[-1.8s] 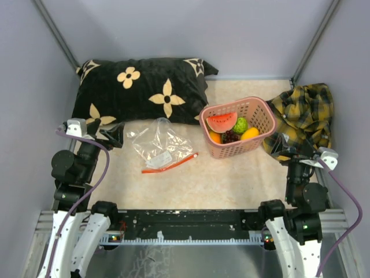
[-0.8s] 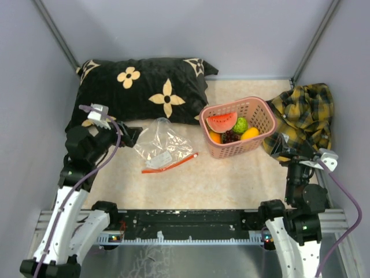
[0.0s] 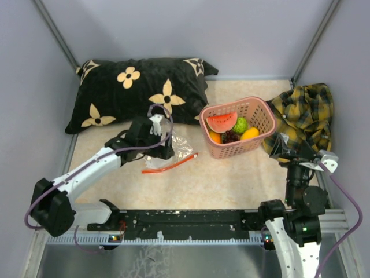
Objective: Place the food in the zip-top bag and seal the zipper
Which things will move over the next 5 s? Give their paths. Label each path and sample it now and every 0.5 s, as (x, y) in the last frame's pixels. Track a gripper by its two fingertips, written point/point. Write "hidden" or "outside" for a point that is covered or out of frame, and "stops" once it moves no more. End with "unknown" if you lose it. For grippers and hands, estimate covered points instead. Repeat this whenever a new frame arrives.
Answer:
clear zip-top bag with orange zipper: (162, 146) (162, 146) (163, 146) (163, 147) (164, 147) (164, 143) (166, 136) (169, 134) (171, 135) (175, 135) (178, 132)
robot's left gripper: (158, 149)/(174, 154) (164, 158)/(178, 169) (167, 164)/(174, 170) (170, 165)/(172, 166) (173, 162)/(173, 162) (176, 153)/(176, 153) (177, 140)/(177, 140) (179, 138)/(179, 138) (181, 139)/(181, 139) (183, 140)/(183, 140) (178, 141)/(182, 141)
robot's right gripper: (281, 133)/(304, 139) (281, 133)/(303, 138) (281, 133)/(303, 138) (280, 133)/(303, 138) (262, 130)/(285, 129) (235, 133)/(252, 125) (204, 140)/(214, 131) (184, 143)/(194, 136) (185, 137)/(192, 133) (184, 135)/(188, 133) (189, 130)/(189, 130)

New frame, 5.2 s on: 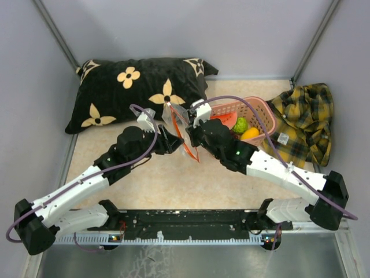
clear zip-top bag with orange zipper: (180, 130) (176, 134) (175, 135) (173, 133) (171, 133) (168, 132) (166, 133) (165, 134) (166, 134) (168, 133) (172, 135)
robot's left gripper: (174, 139)/(183, 139) (163, 134)/(176, 132) (158, 137)/(168, 135) (159, 138)/(172, 136) (155, 129)/(169, 126) (151, 133)/(162, 130) (152, 143)/(161, 141) (161, 146)/(166, 145) (154, 140)/(154, 140) (157, 132)/(157, 132) (164, 136)/(164, 136)
robot's right gripper: (186, 128)/(186, 128) (182, 132)/(182, 132) (183, 131)/(183, 131) (179, 131)/(180, 131) (176, 132)/(176, 132) (178, 131)/(178, 131) (176, 130)/(177, 129) (174, 128)/(175, 128) (184, 125)/(185, 125) (183, 131)/(188, 129) (180, 124)/(185, 122)

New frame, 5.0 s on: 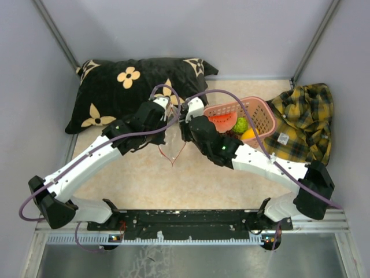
clear zip-top bag with orange zipper: (172, 135) (173, 133) (172, 130) (167, 125) (165, 126) stops
robot's left gripper: (164, 136)/(164, 136) (159, 137)/(165, 137) (160, 138)/(161, 138) (152, 120)/(152, 120) (154, 129)/(154, 129) stops
robot's right gripper: (180, 124)/(185, 122) (183, 122)/(183, 122) (184, 123)/(184, 123) (186, 125)/(186, 125) (178, 131)/(184, 128) (178, 129)/(189, 124) (212, 114)/(226, 113) (213, 126)/(229, 117) (211, 137)/(223, 122) (211, 132)/(222, 116) (214, 130)/(224, 117)

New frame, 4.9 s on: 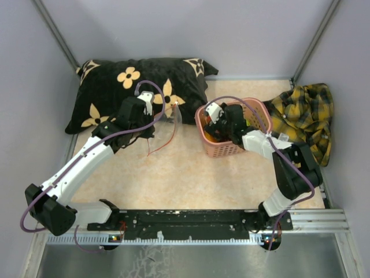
bunch of dark red grapes: (225, 136) (227, 134) (228, 133) (228, 133) (228, 133) (228, 133) (227, 132) (228, 132) (231, 128) (233, 123) (221, 114)
robot's right gripper: (212, 131)/(224, 116) (218, 123)/(225, 116) (222, 117)/(233, 111) (219, 124)/(233, 113) (218, 120)/(233, 112) (222, 129)/(236, 125) (221, 137)/(234, 134) (226, 133)/(230, 132) (231, 123)/(236, 123) (231, 110)/(236, 109) (219, 101)/(223, 99)

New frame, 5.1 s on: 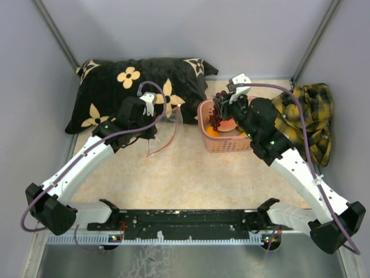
bunch of dark red grapes: (217, 112) (199, 108) (180, 110) (174, 117) (171, 122) (171, 129) (172, 133) (172, 134) (169, 133) stops
robot's left gripper: (156, 131)/(156, 131) (158, 131)/(158, 131) (159, 131)/(159, 131) (159, 131)/(159, 131) (161, 131)/(161, 131) (160, 131)/(160, 131) (160, 130)/(160, 130) (161, 131)/(161, 131) (163, 132)/(163, 132) stops
robot's right gripper: (214, 97)/(219, 95) (195, 94)/(199, 90) (175, 94)/(179, 91) (171, 104)/(175, 102) (163, 111)/(166, 109) (165, 120)/(169, 117) (170, 123)/(173, 120) (167, 125)/(170, 121) (161, 124)/(163, 120) (157, 127)/(158, 123) (160, 127)/(162, 122)

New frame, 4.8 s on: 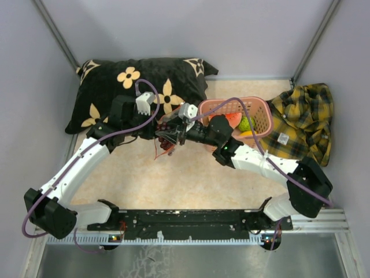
clear zip-top bag with orange zipper: (165, 133) (166, 138) (169, 141) (168, 143) (168, 143) (170, 138) (169, 135) (167, 134) stops
bunch of dark red grapes: (165, 136) (171, 132) (171, 145) (169, 150) (169, 151) (172, 146) (170, 144) (167, 143) stops
robot's right gripper: (156, 131)/(158, 126) (165, 125)/(167, 121) (163, 129)/(170, 120) (175, 127)/(184, 119) (178, 142)/(186, 137) (186, 139)/(186, 139) (184, 119)/(184, 118) (181, 125)/(189, 120) (200, 110)/(213, 104) (224, 112)/(239, 109) (217, 128)/(229, 124)

